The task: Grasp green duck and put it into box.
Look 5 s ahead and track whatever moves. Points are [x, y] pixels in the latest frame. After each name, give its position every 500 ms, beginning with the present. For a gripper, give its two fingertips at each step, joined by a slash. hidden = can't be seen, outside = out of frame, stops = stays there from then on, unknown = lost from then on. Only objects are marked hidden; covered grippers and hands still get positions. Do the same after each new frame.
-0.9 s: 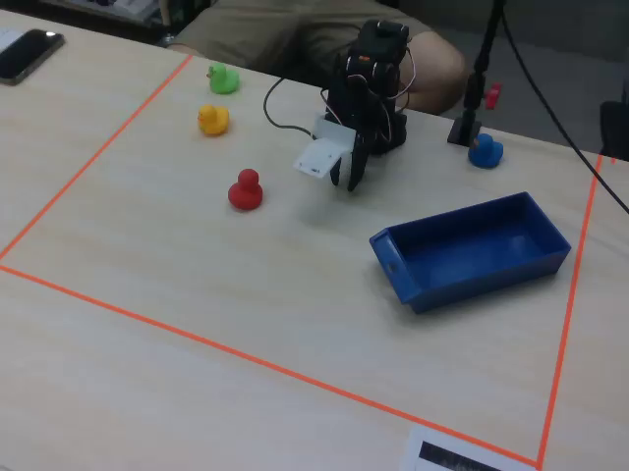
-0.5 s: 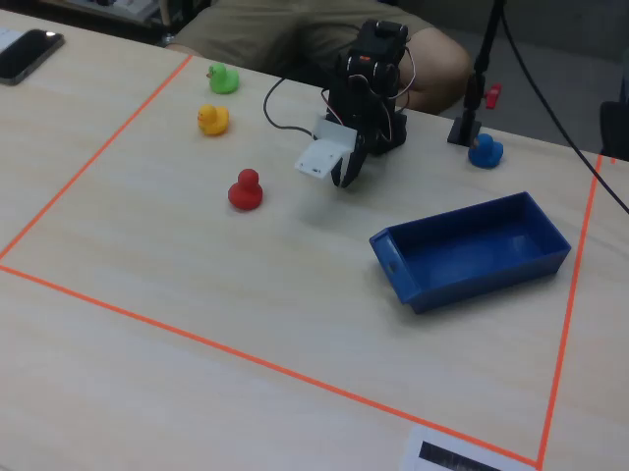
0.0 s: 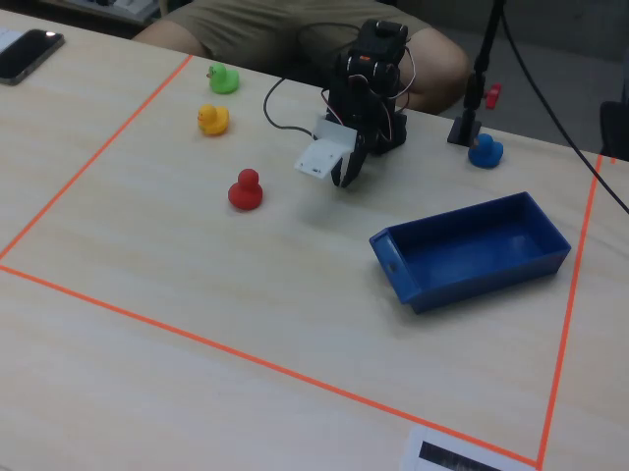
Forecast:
gripper: [340, 187]/[340, 187] [303, 178]/[304, 179] [181, 86]/[176, 92] [153, 47]/[132, 59] [159, 30]/[136, 44] [189, 39]/[166, 54] [209, 37]/[184, 52] [214, 48]/[189, 65] [215, 59]/[191, 77] [223, 63]/[201, 83] [232, 71]/[212, 93]

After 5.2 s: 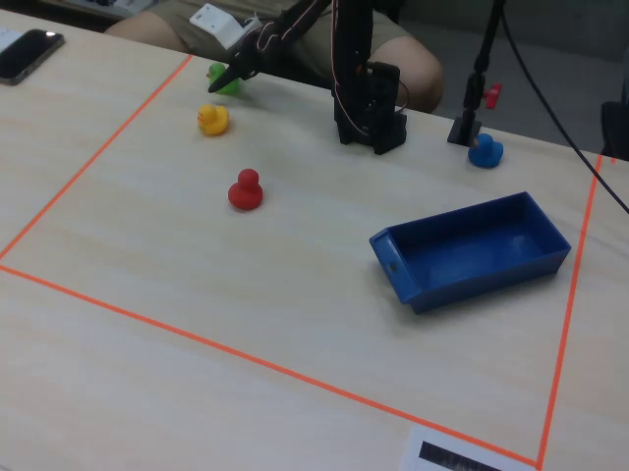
green rubber duck: [224, 80] [223, 80] [225, 78] [227, 76] [233, 93] [299, 133] [411, 176] [484, 218] [488, 246] [483, 248] [483, 248]
gripper: [230, 70]/[210, 91] [226, 71]/[205, 92] [225, 73]/[206, 93] [225, 73]/[222, 76] [180, 84]/[178, 87] [290, 141]/[293, 142] [452, 180]/[458, 181] [477, 222]/[488, 225] [405, 183]/[426, 186] [333, 144]/[333, 144] [328, 196]/[328, 196]

